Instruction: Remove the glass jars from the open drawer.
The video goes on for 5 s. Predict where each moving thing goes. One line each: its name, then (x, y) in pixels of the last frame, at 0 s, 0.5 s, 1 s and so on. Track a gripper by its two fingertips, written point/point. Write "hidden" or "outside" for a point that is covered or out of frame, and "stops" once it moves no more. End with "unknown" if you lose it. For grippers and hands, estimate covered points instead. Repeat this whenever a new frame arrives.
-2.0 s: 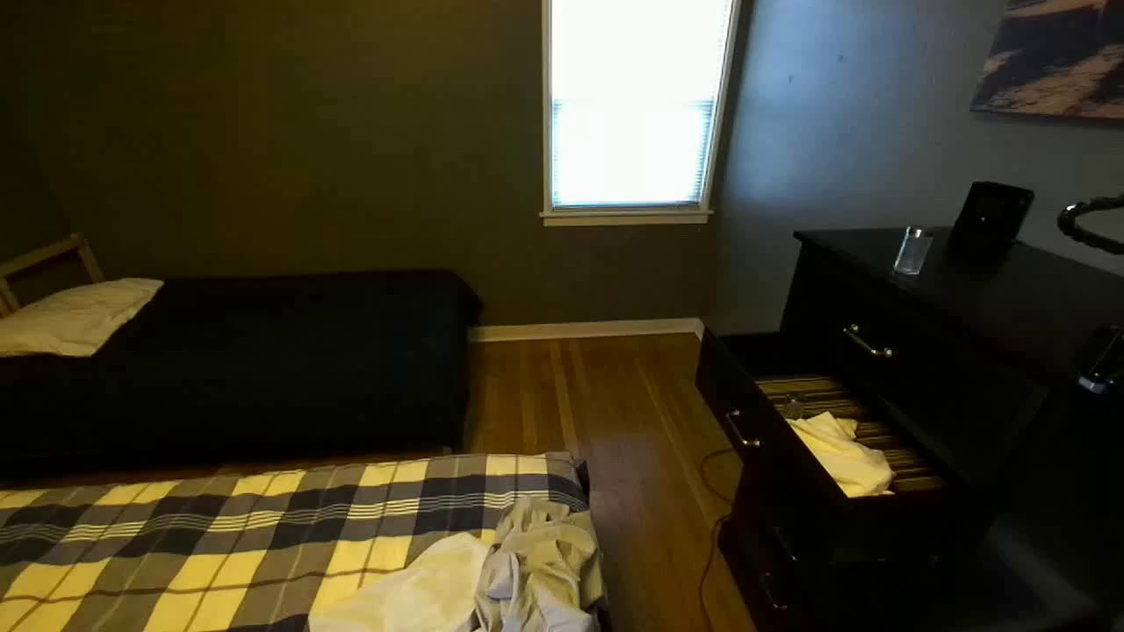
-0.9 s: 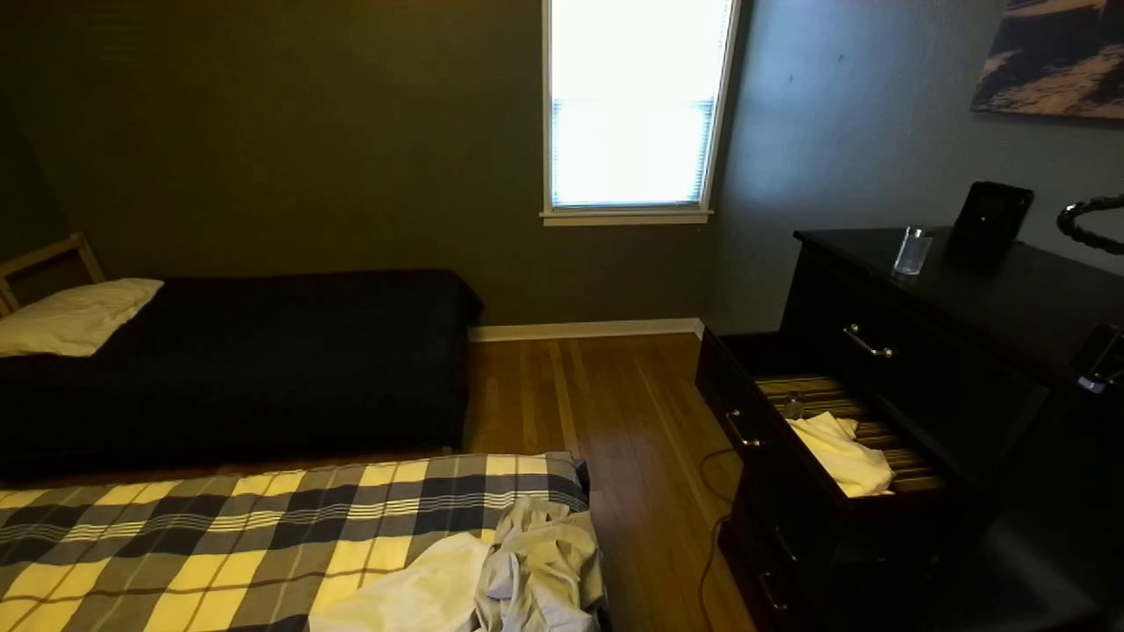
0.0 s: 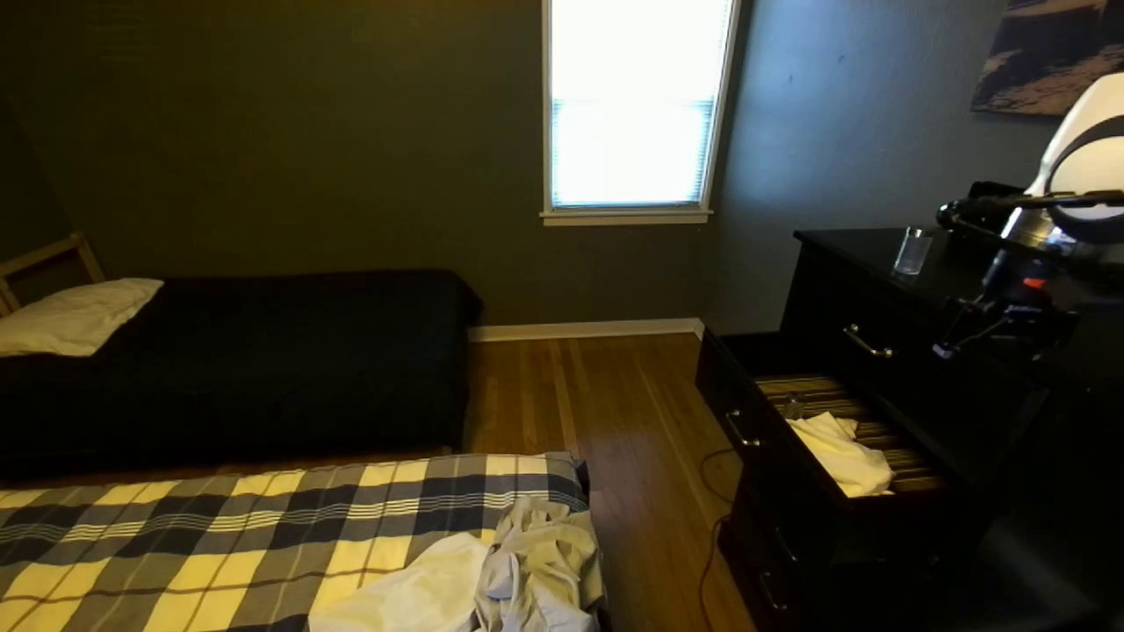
gripper: (1007, 371)/(943, 371) (965, 374)/(896, 363) (910, 363)/(851, 348) (907, 364)/(849, 347) (897, 369)/(846, 348) (847, 397)/(809, 371) (831, 406)/(801, 380) (828, 409)/(800, 383) (822, 413)/(797, 386) (812, 413)/(788, 387) (811, 413)/(787, 387)

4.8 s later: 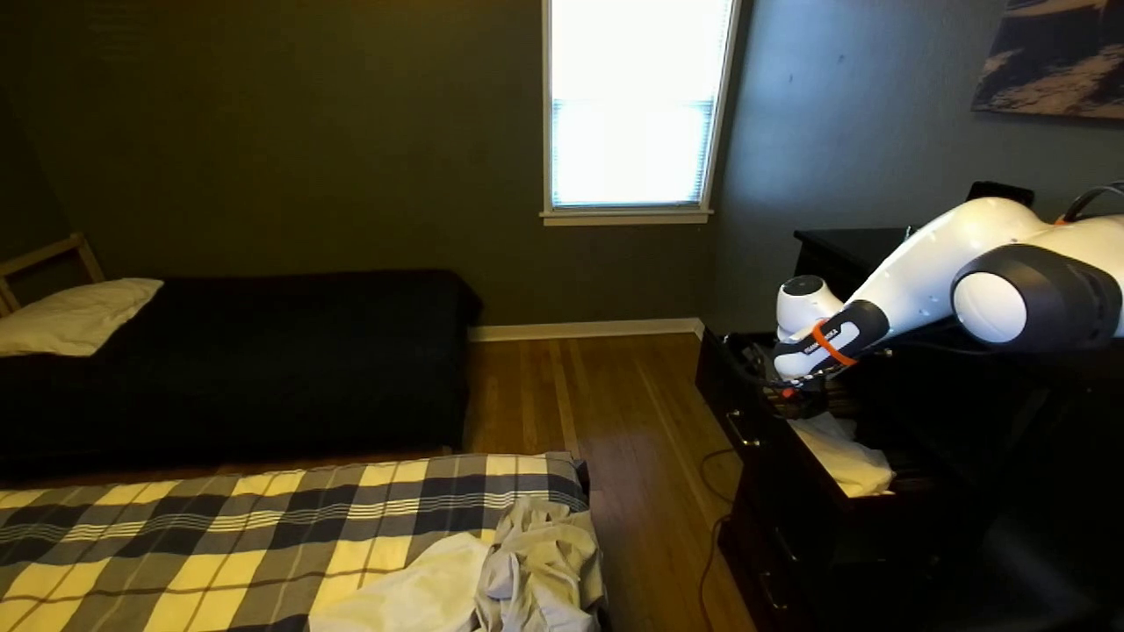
small clear glass jar: hidden hidden hidden hidden hidden (795, 402) (804, 342) (845, 301) (886, 259) (915, 238) (903, 237)
gripper: (811, 413)/(787, 387) (811, 412)/(787, 387) (809, 408)/(785, 383) (808, 413)/(785, 388) (801, 412)/(788, 398) (806, 397)/(793, 385) (817, 338)/(800, 330) (876, 286)/(853, 285) (912, 246)/(890, 244) (934, 231)/(916, 227) (922, 232)/(907, 225)

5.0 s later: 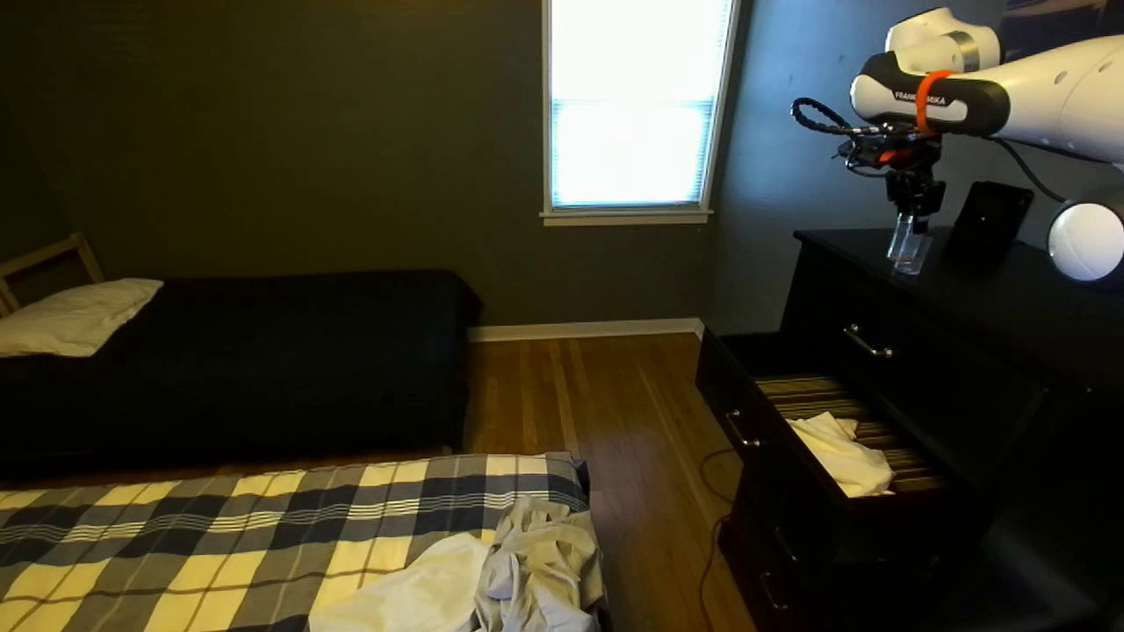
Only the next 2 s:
small clear glass jar: (911, 251) (913, 251) (924, 251) (935, 251) (945, 251)

